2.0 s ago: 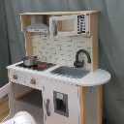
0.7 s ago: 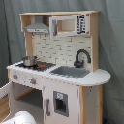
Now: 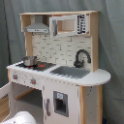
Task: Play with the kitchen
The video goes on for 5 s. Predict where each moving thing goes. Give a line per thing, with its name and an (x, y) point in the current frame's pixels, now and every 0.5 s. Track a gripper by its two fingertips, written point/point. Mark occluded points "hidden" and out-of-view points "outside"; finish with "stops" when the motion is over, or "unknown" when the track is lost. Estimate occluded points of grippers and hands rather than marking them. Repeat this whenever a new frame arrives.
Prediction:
white oven door with window: (3, 108) (3, 108) (3, 108) (3, 108) (3, 108) (7, 109) (14, 110) (20, 110) (24, 109) (27, 108) (27, 108)
white robot gripper: outside outside outside outside outside (4, 97)/(4, 110) (13, 96)/(13, 107) (19, 95)/(18, 105) (25, 93)/(24, 104) (27, 91)/(25, 103) (20, 87)/(20, 100)

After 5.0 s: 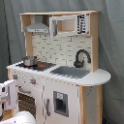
white robot gripper: (20, 87)/(20, 100) (16, 85)/(17, 98) (12, 80)/(14, 93) (8, 77)/(11, 90) (4, 75)/(9, 88) (5, 74)/(10, 87) (7, 75)/(13, 87) (12, 73)/(17, 84) (13, 72)/(18, 82) (14, 74)/(17, 80) (14, 74)/(17, 79)

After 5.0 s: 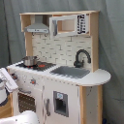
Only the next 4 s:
white robot gripper: (14, 74)/(17, 79) (13, 75)/(17, 79) (13, 75)/(17, 78) (13, 76)/(17, 78) (13, 77)/(17, 77) (13, 77)/(17, 77) (12, 77)/(18, 77) (12, 77)/(18, 78) (11, 76)/(19, 79)

